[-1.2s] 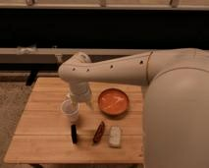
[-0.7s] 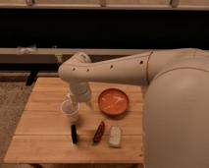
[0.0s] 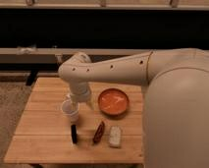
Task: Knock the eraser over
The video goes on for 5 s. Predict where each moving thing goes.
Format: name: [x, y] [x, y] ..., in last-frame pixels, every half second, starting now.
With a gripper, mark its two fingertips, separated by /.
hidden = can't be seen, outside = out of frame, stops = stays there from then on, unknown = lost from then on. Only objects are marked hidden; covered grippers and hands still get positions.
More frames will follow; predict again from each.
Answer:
black eraser: [74, 134] [74, 134] [74, 134] [74, 134] [74, 134] [74, 134] [74, 134] [74, 134] [74, 134] [66, 137] [59, 140]
robot's right gripper: [74, 110]/[95, 108] [74, 110]/[95, 108] [74, 110]/[95, 108] [74, 110]/[95, 108] [74, 110]/[95, 108] [74, 110]/[95, 108] [76, 112]/[96, 110] [81, 124]/[102, 122] [78, 134]/[98, 132] [70, 132]/[90, 129] [63, 133]/[84, 129]

